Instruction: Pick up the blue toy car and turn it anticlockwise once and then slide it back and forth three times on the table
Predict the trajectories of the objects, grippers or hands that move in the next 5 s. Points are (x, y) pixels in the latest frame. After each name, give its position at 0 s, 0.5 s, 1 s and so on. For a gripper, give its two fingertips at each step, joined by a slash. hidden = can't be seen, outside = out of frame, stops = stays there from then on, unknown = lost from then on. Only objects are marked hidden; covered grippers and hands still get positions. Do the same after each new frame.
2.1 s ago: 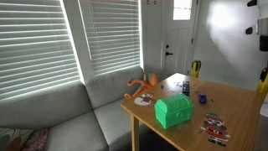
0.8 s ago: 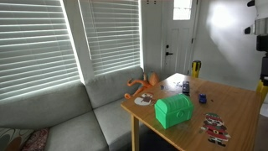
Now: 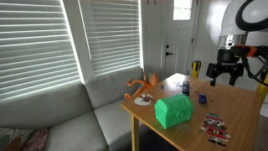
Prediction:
gripper: (232, 85)/(214, 86) (221, 89)/(203, 88) (221, 91)/(203, 90) (217, 95)/(200, 94) (212, 97)/(201, 97) (209, 96)/(205, 97) (211, 95)/(205, 96) (214, 92)/(201, 94) (214, 94)/(199, 94) (211, 95)/(197, 95) (207, 97)/(200, 97)

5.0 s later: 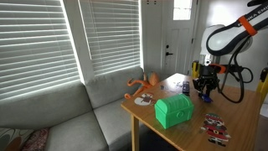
gripper: (207, 97)/(200, 97) (208, 97)/(204, 98) (204, 97)/(202, 100) (204, 99)/(204, 103) (202, 99)/(205, 104) (201, 99)/(207, 103) (201, 101)/(209, 103) (201, 102)/(208, 104) (198, 97)/(215, 103) (199, 92)/(219, 100) (196, 88)/(213, 98)

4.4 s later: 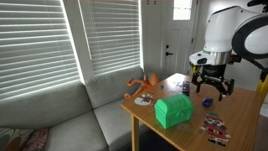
gripper: (198, 92)/(219, 100) (197, 90)/(215, 99) (198, 86)/(209, 95) (202, 86)/(205, 95) (207, 86)/(202, 93) (210, 86)/(198, 90) (209, 86)/(196, 90) (210, 88)/(194, 89) (212, 92)/(193, 89) (214, 96)/(194, 92) (215, 100)/(194, 95)

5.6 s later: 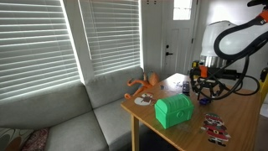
blue toy car: (205, 101) (204, 101) (201, 106) (201, 111) (202, 105) (205, 99) (207, 98) (208, 106) (207, 107) (209, 103) (212, 99)
gripper: (209, 102)/(198, 100) (207, 103)/(199, 101) (204, 109)/(196, 108) (205, 114)/(196, 113) (206, 107)/(198, 105) (208, 100)/(201, 99) (211, 99)/(204, 98) (213, 108)/(205, 107) (211, 110)/(203, 109) (214, 105)/(206, 104) (218, 100)/(210, 99)

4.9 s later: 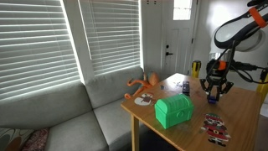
blue toy car: (212, 99) (212, 98) (211, 97) (211, 97) (211, 97) (208, 100) (206, 103) (206, 101) (208, 96) stops
gripper: (217, 101)/(209, 100) (217, 98)/(210, 97) (217, 99)/(206, 97) (221, 95)/(202, 92) (215, 98)/(204, 96) (210, 101)/(203, 100) (209, 106)/(202, 106) (210, 103)/(202, 102) (211, 98)/(204, 97) (212, 95)/(205, 93) (210, 96)/(203, 95)

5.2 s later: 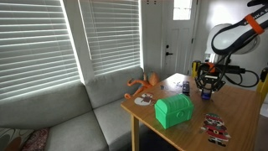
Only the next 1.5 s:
gripper: (209, 97)/(202, 96) (215, 92)/(200, 89) (237, 73)/(217, 74) (240, 64)/(223, 68)

